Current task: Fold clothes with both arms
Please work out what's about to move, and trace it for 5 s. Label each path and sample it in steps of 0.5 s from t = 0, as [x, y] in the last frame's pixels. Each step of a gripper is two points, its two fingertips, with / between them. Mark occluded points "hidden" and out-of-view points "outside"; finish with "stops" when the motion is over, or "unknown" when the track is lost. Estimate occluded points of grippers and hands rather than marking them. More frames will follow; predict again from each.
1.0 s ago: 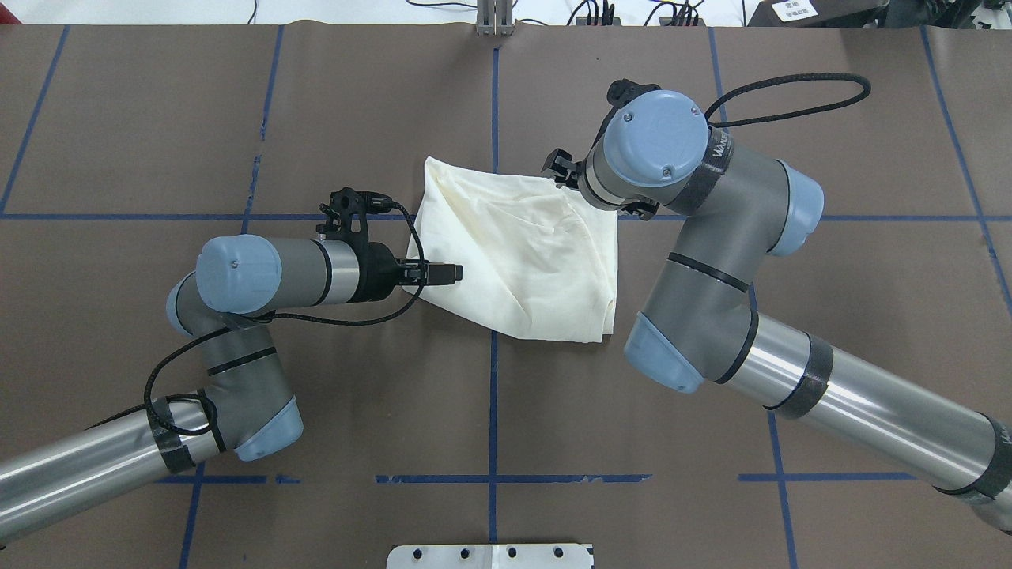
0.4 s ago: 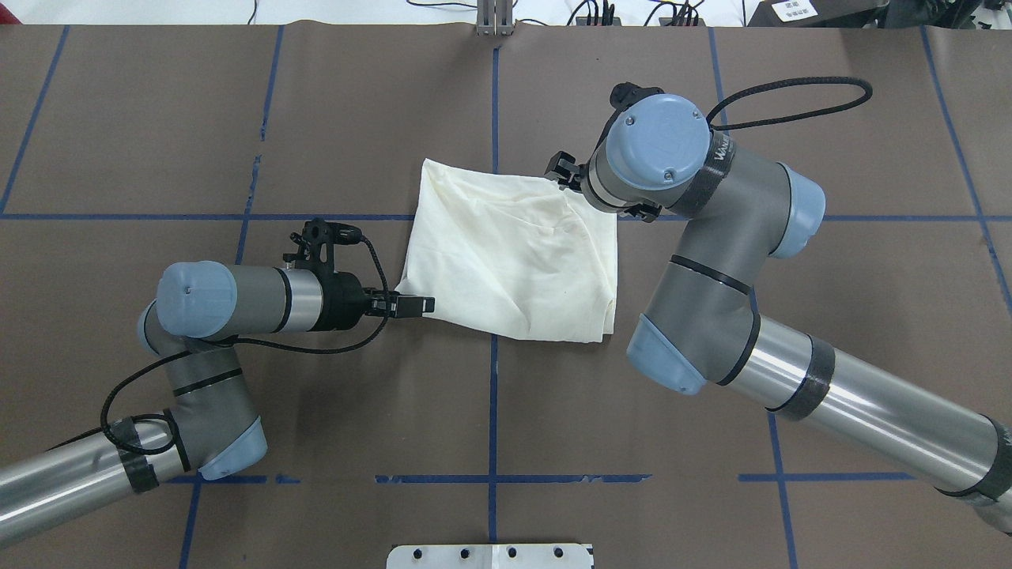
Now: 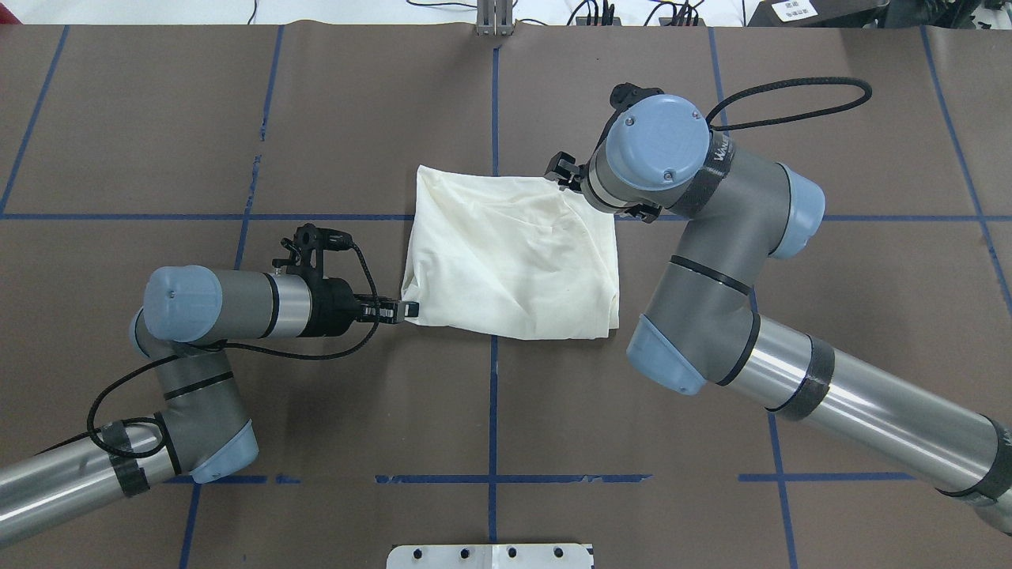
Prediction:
robot's left gripper: [415, 309]/[419, 309] [408, 310]/[410, 310] [378, 282]/[396, 284] [406, 271]/[431, 266] [415, 295]/[440, 289] [411, 309]/[437, 304] [413, 310]/[440, 305] [374, 260]/[421, 255] [218, 176]/[282, 191] outside outside
robot's right gripper: [566, 185]/[621, 209] [565, 185]/[621, 209] [564, 185]/[620, 209] [564, 186]/[620, 210] [565, 188]/[620, 212] [565, 189]/[621, 212] [564, 189]/[620, 212] [597, 169]/[657, 187] [759, 131]/[828, 127] [995, 129]/outside outside

